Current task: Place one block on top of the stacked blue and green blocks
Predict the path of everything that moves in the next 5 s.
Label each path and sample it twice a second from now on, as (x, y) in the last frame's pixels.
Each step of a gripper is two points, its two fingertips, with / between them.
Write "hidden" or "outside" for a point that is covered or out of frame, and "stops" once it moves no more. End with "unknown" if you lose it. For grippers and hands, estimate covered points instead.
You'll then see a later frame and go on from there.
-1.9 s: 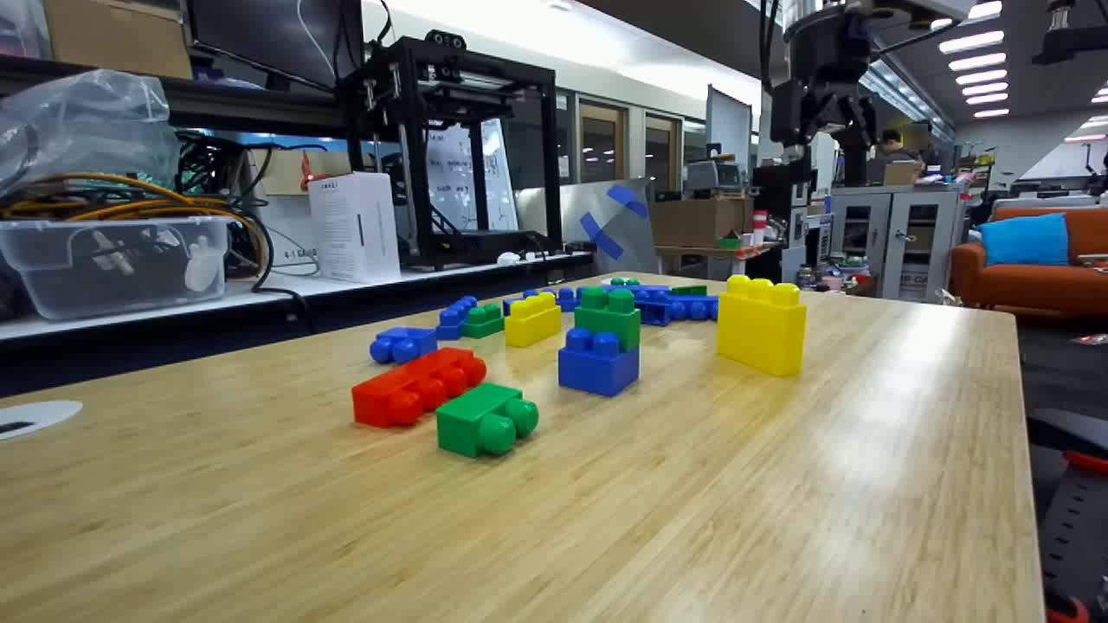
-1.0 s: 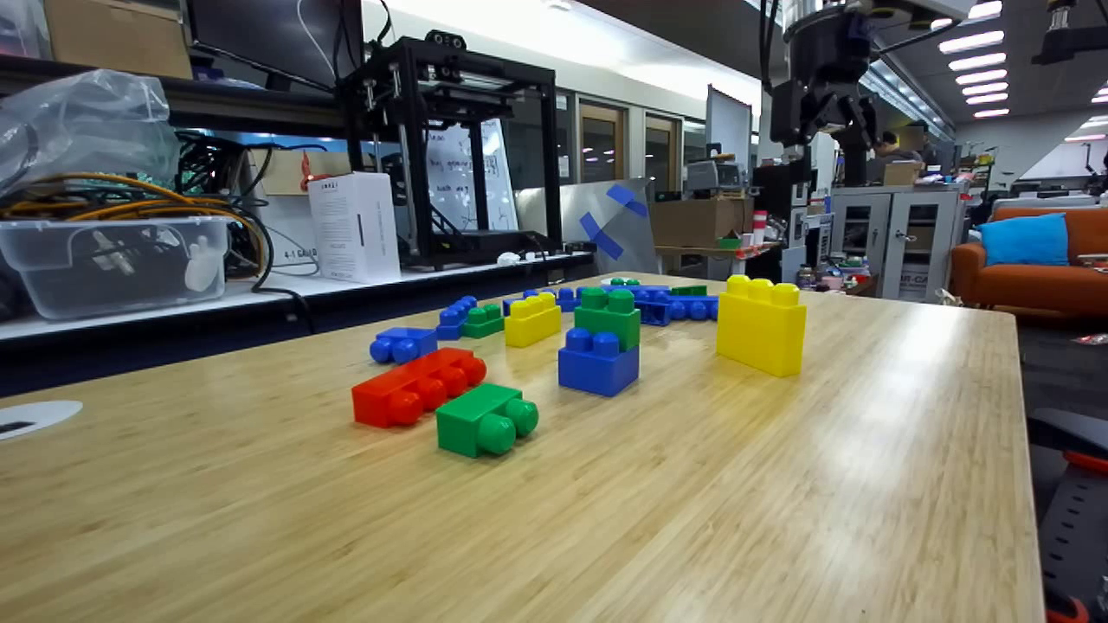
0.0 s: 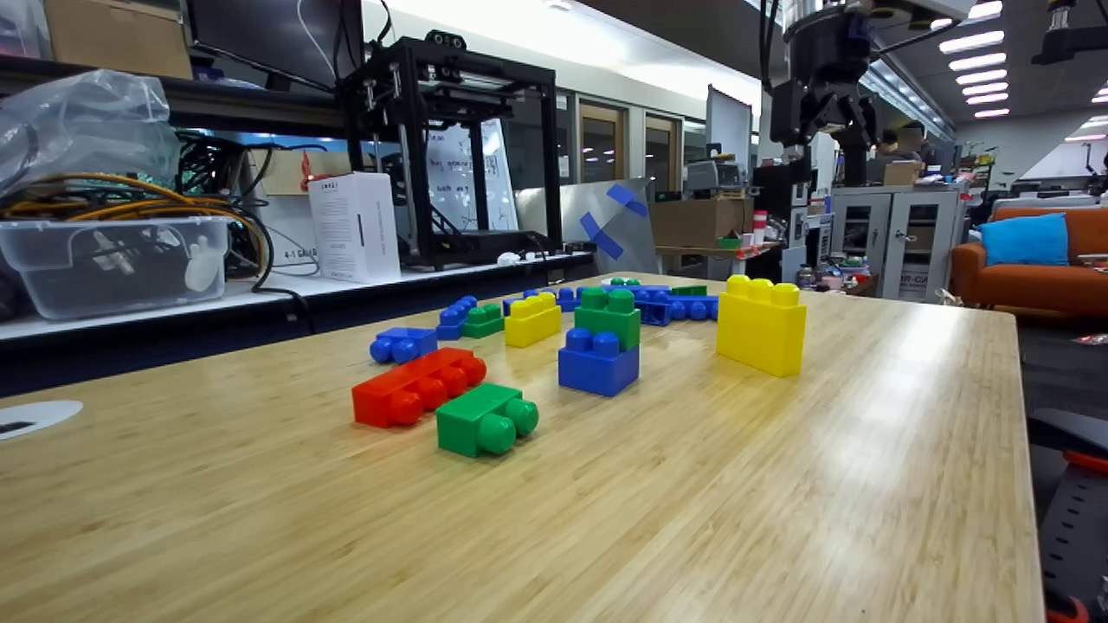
gripper: (852, 186)/(804, 184) (852, 186)/(804, 184) (852, 186)/(804, 184) (832, 179)/(786, 177) (770, 179)/(728, 178) (693, 206)/(655, 205) (645, 235)/(628, 235) (607, 264)/(607, 264) (589, 286)/(588, 286) (570, 317)/(569, 317) (573, 346)/(572, 346)

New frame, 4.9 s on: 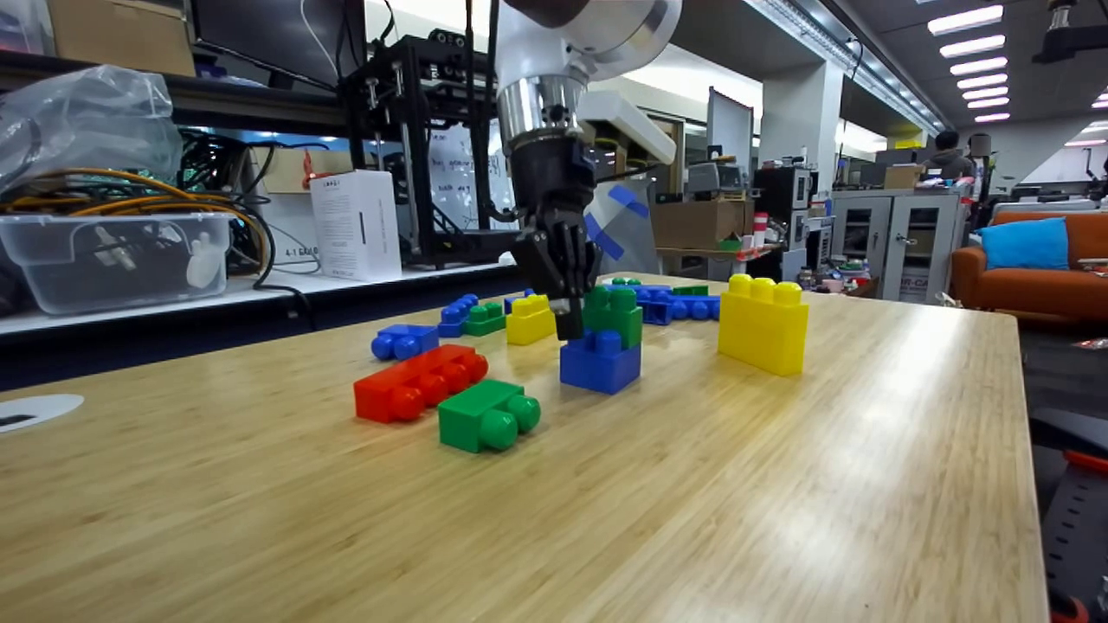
blue and green block stack: (601, 341) (632, 334) (647, 330) (659, 325) (667, 320) stops
gripper: (570, 340)/(569, 340) (608, 384)/(607, 384) (629, 371)/(629, 372) (637, 344)/(637, 345) (639, 326)/(639, 326) (574, 204)/(574, 204) (549, 185)/(549, 186) (533, 205)/(533, 205) (554, 222)/(550, 222) (590, 225)/(571, 231) (586, 222)/(562, 231)

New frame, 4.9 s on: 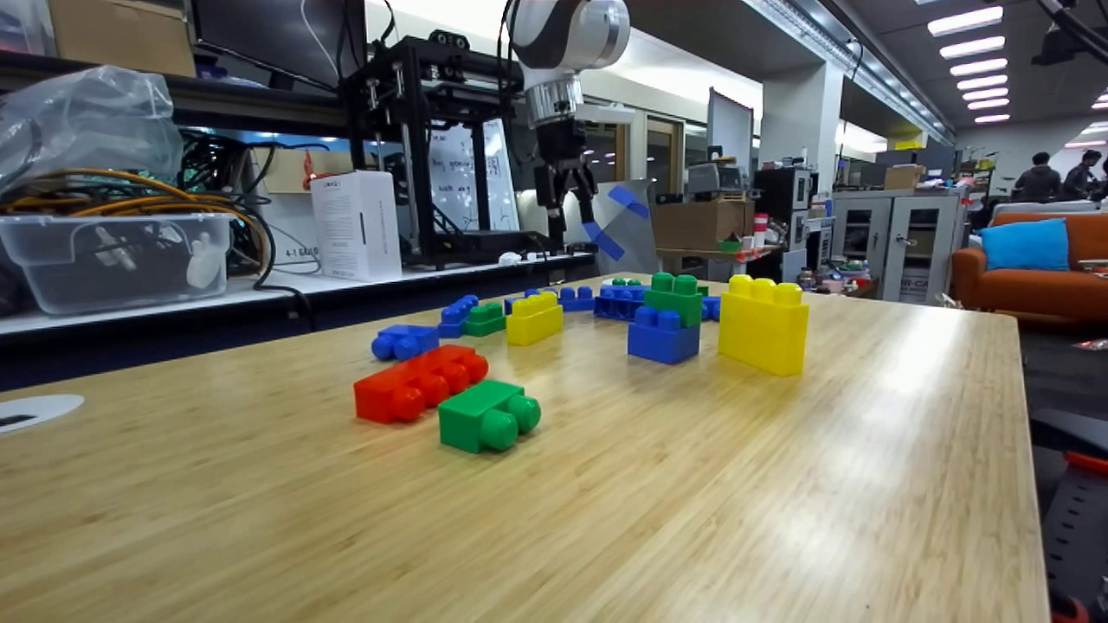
long blue block: (559, 299) (559, 299) (559, 299) (559, 299) (559, 299) (559, 299) (559, 299) (559, 299) (559, 299) (559, 283) (557, 260)
gripper: (586, 223)/(562, 232) (586, 222)/(562, 231) (570, 228)/(548, 238) (562, 247)/(550, 257) (568, 266)/(564, 276) (567, 278)/(570, 288) (566, 279)/(574, 289) (564, 286)/(574, 297) (563, 296)/(570, 306) (563, 294)/(566, 299) (566, 259)/(565, 263)

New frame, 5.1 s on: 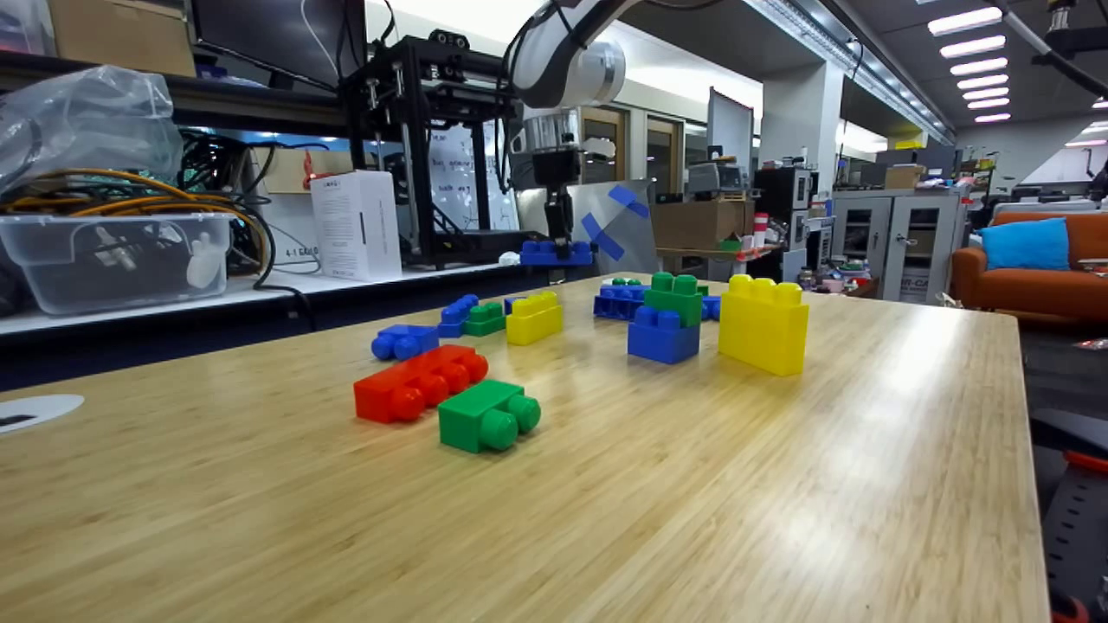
long blue block: (556, 254) (576, 244) (628, 247) (656, 244) (679, 242) (684, 241) (688, 246) (692, 256) (690, 260) stops
gripper: (566, 254)/(564, 258) (590, 246)/(583, 250) (641, 250)/(631, 254) (676, 250)/(665, 254) (694, 243)/(683, 247) (699, 243)/(687, 247) (703, 248)/(691, 252) (707, 258)/(693, 262) (705, 263)/(691, 267) (700, 263)/(686, 268) (696, 262)/(683, 267)

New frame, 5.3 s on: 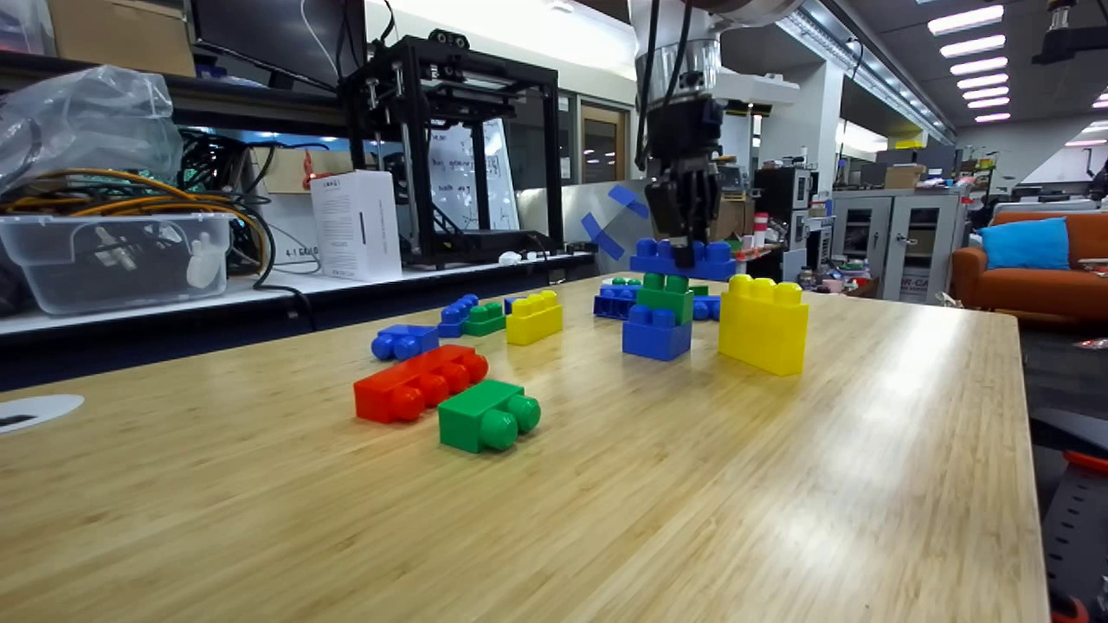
long blue block: (682, 260) (682, 260) (678, 258) (677, 260) (674, 272) (672, 274) stops
gripper: (696, 261)/(684, 266) (696, 259)/(685, 265) (690, 258)/(680, 264) (689, 262)/(679, 267) (687, 274)/(677, 279) (685, 274)/(675, 280) (685, 277)/(675, 282) (683, 278)/(673, 283) (679, 277)/(669, 282) (684, 279)/(666, 290) (674, 255)/(648, 269)

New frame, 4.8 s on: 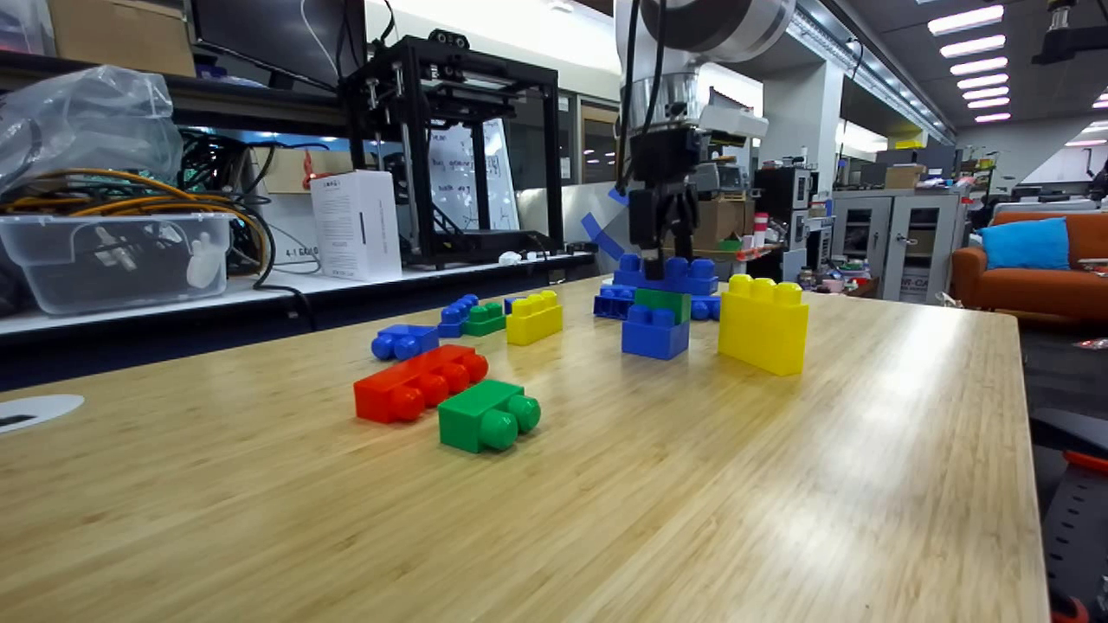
gripper: (681, 266)/(656, 280) (664, 234)/(640, 245) (654, 227)/(644, 231) (653, 237)/(653, 237) (658, 243)/(657, 243) (659, 255)/(658, 256) (658, 256)/(658, 256) (658, 256)/(658, 256) (654, 247)/(654, 247) (644, 203)/(644, 203) (648, 179)/(641, 181)

